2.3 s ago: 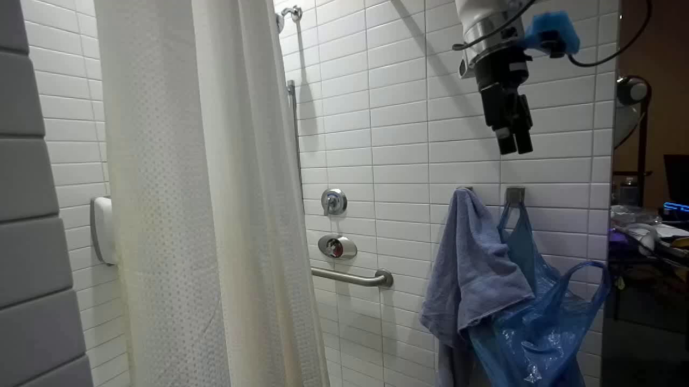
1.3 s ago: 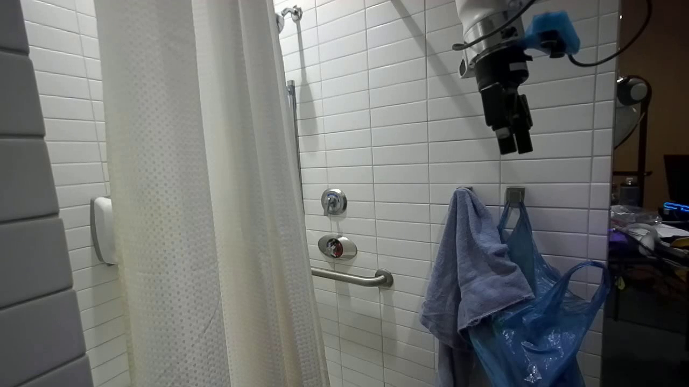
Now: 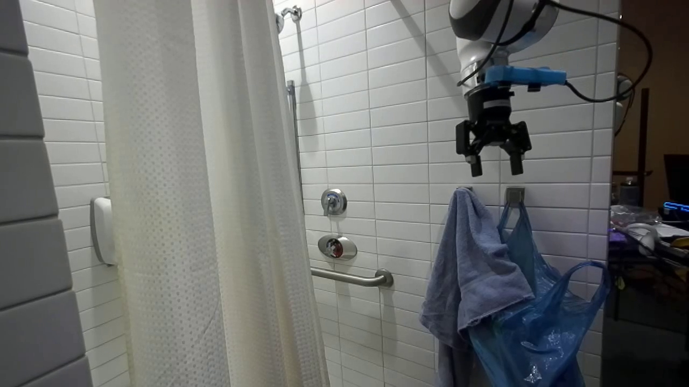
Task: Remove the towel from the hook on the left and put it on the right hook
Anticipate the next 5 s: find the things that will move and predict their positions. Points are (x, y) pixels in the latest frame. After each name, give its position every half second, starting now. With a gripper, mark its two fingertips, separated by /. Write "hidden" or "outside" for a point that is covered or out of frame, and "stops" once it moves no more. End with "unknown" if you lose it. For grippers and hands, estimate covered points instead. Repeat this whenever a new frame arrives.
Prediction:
gripper: (515, 178)/(478, 179) (495, 185)/(453, 188) (483, 191)/(444, 195) (493, 200)/(457, 208) (507, 211)/(473, 221) (509, 209)/(477, 217) (482, 207)/(452, 210) (478, 214)/(447, 216) (484, 224)/(454, 226) (487, 231)/(457, 234) (489, 232)/(458, 234)

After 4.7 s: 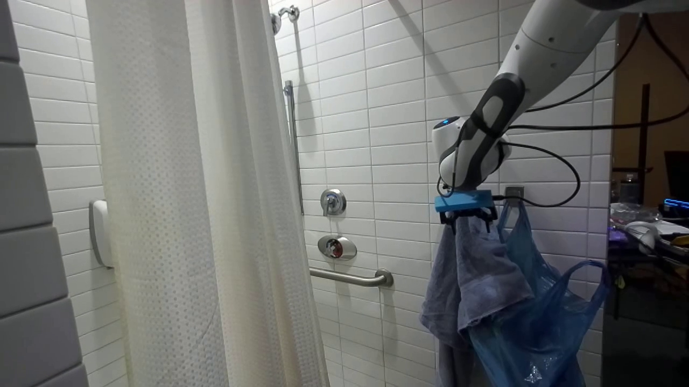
blue towel: (470, 292) (470, 292) (464, 295) (458, 297) (451, 300) (448, 299) (446, 292) (461, 286) (476, 279) (484, 269) (504, 263)
gripper: (488, 232)/(457, 234) (491, 233)/(461, 235) (485, 238)/(473, 239) (471, 239)/(470, 239) (452, 226)/(450, 226) (446, 216)/(445, 216) (445, 184)/(443, 184) (451, 173)/(450, 172) (470, 149)/(469, 148) (486, 119)/(485, 118) (495, 97)/(493, 96)

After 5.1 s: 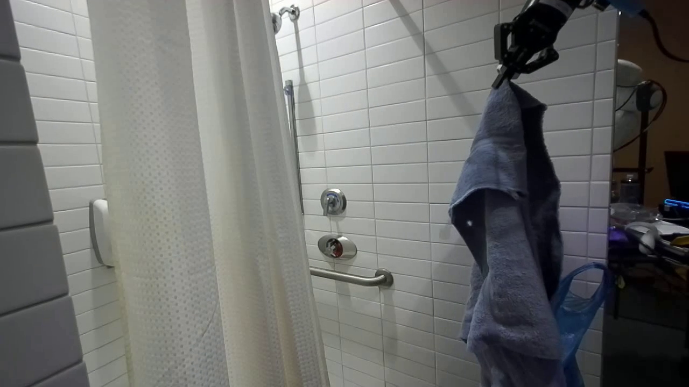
blue towel: (510, 261) (508, 259) (506, 258) (509, 265) (517, 279) (523, 289) (529, 294) (528, 294) (528, 294) (534, 299) (539, 301)
gripper: (496, 92)/(494, 92) (500, 83)/(498, 83) (505, 85)/(503, 85) (515, 98)/(513, 97) (525, 114)/(523, 113) (538, 140)/(537, 139) (545, 149)/(544, 148) (535, 144)/(534, 144) (537, 146)/(535, 145) (548, 152)/(547, 152) (562, 161)/(561, 161)

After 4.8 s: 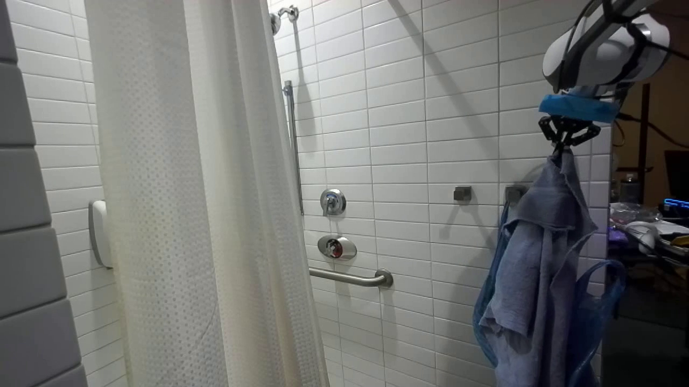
blue towel: (538, 300) (539, 301) (538, 301) (539, 302) (540, 314) (533, 357) hidden hidden hidden hidden hidden
gripper: (558, 156)/(556, 156) (563, 165)/(561, 164) (561, 165)/(559, 165) (562, 166)/(561, 165) (576, 172)/(574, 172) (583, 180)/(570, 177) (593, 179)/(560, 174) (587, 179)/(548, 173) (554, 183)/(516, 178) (538, 194)/(499, 191) (537, 205)/(499, 202)

